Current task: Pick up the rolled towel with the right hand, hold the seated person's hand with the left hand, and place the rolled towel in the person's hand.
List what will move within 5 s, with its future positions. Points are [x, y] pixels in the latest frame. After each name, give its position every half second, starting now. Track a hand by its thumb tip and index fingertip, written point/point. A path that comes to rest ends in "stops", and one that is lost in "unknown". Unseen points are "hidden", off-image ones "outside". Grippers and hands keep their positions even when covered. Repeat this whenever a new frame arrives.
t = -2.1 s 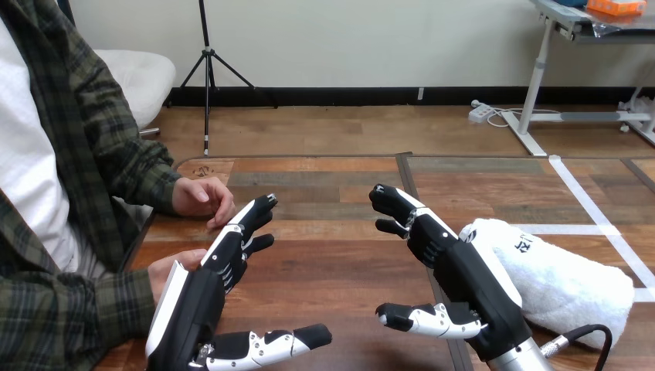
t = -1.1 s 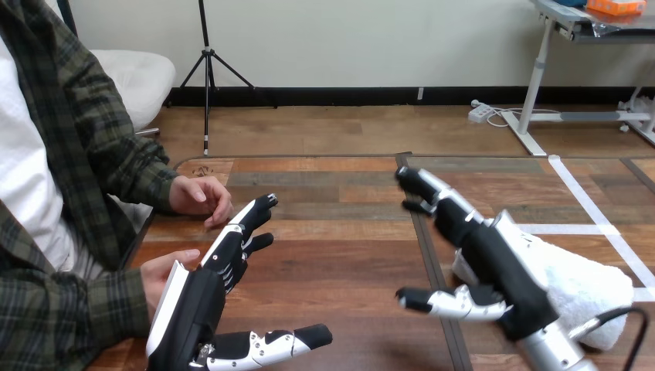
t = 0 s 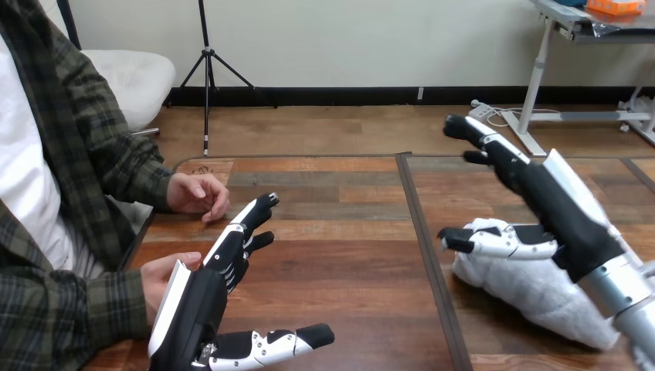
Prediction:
rolled white towel: [542, 282] [542, 282] [542, 282] [542, 282] [542, 282] [542, 282] [543, 280] [544, 273] [537, 268] [531, 264] [526, 262]
left robot hand: [332, 333]/[275, 196] [333, 332]/[277, 196] [335, 332]/[278, 196] [336, 331]/[279, 196] [335, 332]/[277, 196] [334, 333]/[277, 196] [330, 336]/[277, 204] [320, 340]/[277, 225] [321, 341]/[275, 216] [322, 343]/[274, 207] [324, 346]/[272, 200]
right robot hand: [441, 238]/[446, 124] [464, 234]/[474, 134] [487, 231]/[501, 144] [506, 229]/[524, 152] [510, 230]/[529, 155] [513, 249]/[525, 173] [522, 279]/[523, 198] [519, 290]/[524, 212] [504, 285]/[517, 213] [489, 280]/[511, 213] [480, 276]/[507, 213]

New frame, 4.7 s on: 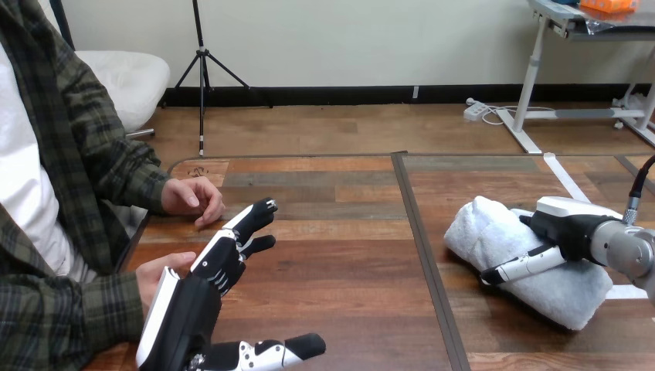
rolled white towel: [528, 262] [524, 261] [502, 259] [484, 258] [479, 261] [476, 262] [473, 261] [467, 257] [463, 247] [462, 230] [466, 218]
left robot hand: [322, 343]/[273, 204] [324, 347]/[271, 197] [325, 342]/[272, 188] [326, 338]/[272, 182] [327, 340]/[274, 184] [330, 341]/[276, 184] [332, 343]/[278, 185] [332, 344]/[279, 188] [332, 346]/[280, 190] [332, 347]/[281, 194] [330, 348]/[286, 203]
right robot hand: [483, 278]/[509, 213] [478, 275]/[506, 213] [464, 277]/[489, 214] [452, 280]/[474, 216] [449, 283]/[466, 217] [444, 282]/[462, 217] [439, 281]/[459, 216] [433, 274]/[454, 209] [429, 264]/[452, 198] [430, 248]/[457, 181] [435, 236]/[468, 168]

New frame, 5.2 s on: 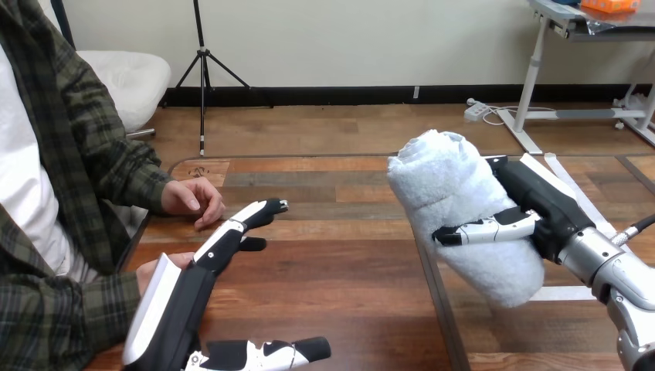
rolled white towel: [466, 217] [460, 224] [455, 228] [454, 228] [453, 228] [453, 229] [451, 232] [451, 234] [451, 234] [455, 235] [462, 238]
left robot hand: [327, 347]/[286, 205] [313, 341]/[266, 199] [294, 326]/[235, 181] [268, 304]/[208, 165] [247, 292]/[204, 164] [233, 286]/[197, 165] [216, 287]/[166, 168] [205, 293]/[145, 174] [203, 299]/[140, 181] [203, 313]/[151, 193] [195, 322]/[156, 204]
right robot hand: [434, 236]/[468, 167] [429, 243]/[462, 173] [426, 245]/[457, 176] [424, 245]/[456, 176] [423, 247]/[455, 177] [423, 247]/[455, 177] [422, 251]/[451, 179] [421, 254]/[451, 180] [422, 254]/[451, 180] [428, 257]/[456, 181] [435, 261]/[462, 183]

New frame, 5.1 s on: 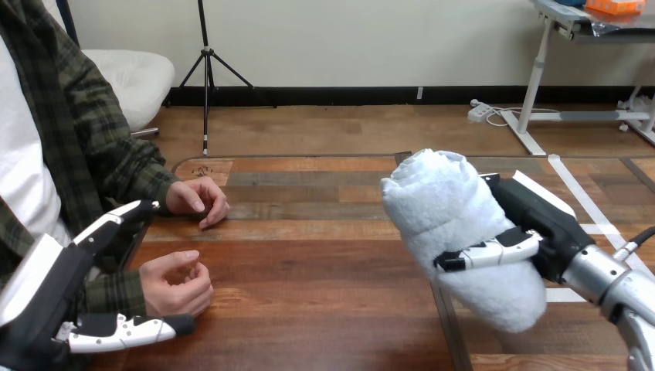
rolled white towel: [464, 239] [473, 238] [483, 236] [492, 235] [498, 234] [498, 236] [500, 239] [508, 240] [517, 241] [522, 242] [525, 244]
left robot hand: [192, 324]/[157, 206] [172, 334]/[147, 221] [151, 344]/[137, 235] [137, 352]/[132, 246] [133, 358]/[134, 252] [131, 364]/[136, 259] [130, 364]/[136, 263] [123, 363]/[134, 258] [116, 361]/[133, 254] [111, 353]/[124, 260] [107, 350]/[119, 261]
right robot hand: [436, 262]/[464, 183] [448, 265]/[476, 179] [460, 267]/[488, 175] [470, 268]/[499, 170] [476, 269]/[505, 167] [478, 275]/[508, 168] [482, 282]/[513, 169] [494, 288]/[522, 168] [506, 293]/[532, 167] [511, 297]/[536, 167] [513, 301]/[538, 168]
human hand on the left: [198, 254]/[202, 264] [196, 253]/[200, 264] [194, 253]/[198, 263] [193, 252]/[198, 262] [195, 253]/[199, 264] [198, 259]/[203, 268] [202, 269]/[207, 274] [201, 269]/[206, 274] [201, 269]/[205, 274] [208, 255]/[213, 259] [207, 246]/[212, 249]

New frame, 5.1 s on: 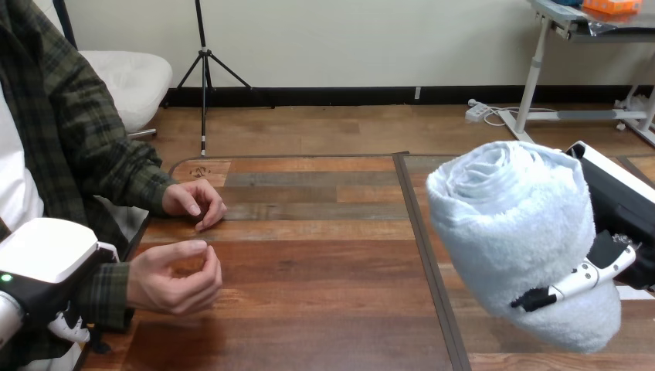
rolled white towel: [525, 245] [529, 245] [530, 244] [530, 244] [529, 243] [505, 241] [474, 238] [443, 235] [422, 225] [401, 216] [392, 215]
left robot hand: [106, 349]/[118, 261] [106, 350]/[112, 261] [107, 351]/[111, 258] [107, 343]/[110, 251] [107, 323]/[107, 243] [117, 314]/[113, 235] [129, 308]/[121, 227] [140, 302]/[129, 219] [151, 298]/[138, 214] [163, 293]/[147, 209] [170, 290]/[151, 208]
right robot hand: [514, 302]/[538, 168] [518, 303]/[543, 168] [519, 303]/[545, 167] [520, 303]/[544, 167] [519, 303]/[544, 166] [496, 299]/[518, 164] [466, 293]/[486, 162] [437, 287]/[454, 160] [417, 278]/[432, 153] [396, 269]/[409, 146] [387, 268]/[399, 143]
human hand on the left: [206, 245]/[211, 247] [199, 246]/[206, 248] [195, 245]/[204, 247] [192, 238]/[202, 238] [187, 229]/[200, 229] [187, 222]/[201, 222] [188, 214]/[204, 214] [188, 207]/[206, 207] [193, 201]/[208, 196] [198, 196]/[210, 185] [201, 195]/[213, 187]

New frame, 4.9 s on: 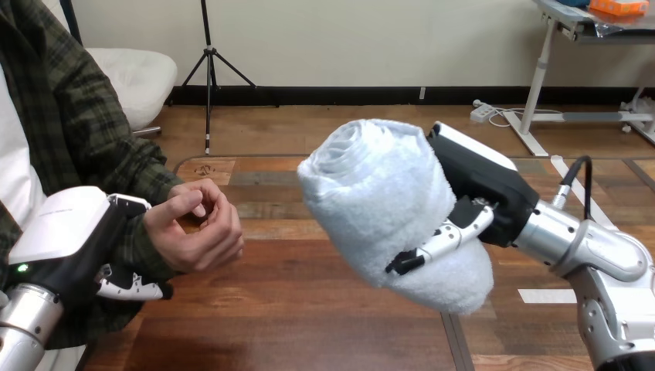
rolled white towel: [394, 215] [383, 214] [368, 211] [354, 211] [340, 210] [332, 209] [326, 214] [320, 223] [314, 233] [311, 238] [309, 240]
left robot hand: [169, 291]/[150, 208] [176, 285]/[155, 206] [183, 281]/[159, 203] [195, 280]/[171, 200] [210, 277]/[187, 194] [227, 274]/[203, 188] [237, 277]/[213, 188] [242, 281]/[220, 190] [247, 284]/[226, 192] stops
right robot hand: [389, 269]/[401, 143] [379, 266]/[388, 142] [364, 264]/[372, 138] [352, 264]/[355, 138] [339, 261]/[339, 137] [329, 258]/[326, 138] [323, 262]/[318, 143] [316, 270]/[310, 153] [308, 279]/[302, 162] [303, 282]/[295, 167] [301, 284]/[293, 169]
human hand on the left: [201, 195]/[212, 185] [201, 195]/[220, 194] [204, 192]/[228, 192] [216, 192]/[264, 226] [228, 189]/[295, 258] [236, 179]/[316, 273] [248, 186]/[321, 272] [270, 218]/[311, 272] [293, 250]/[301, 272] [293, 260]/[296, 276] [290, 261]/[295, 278]

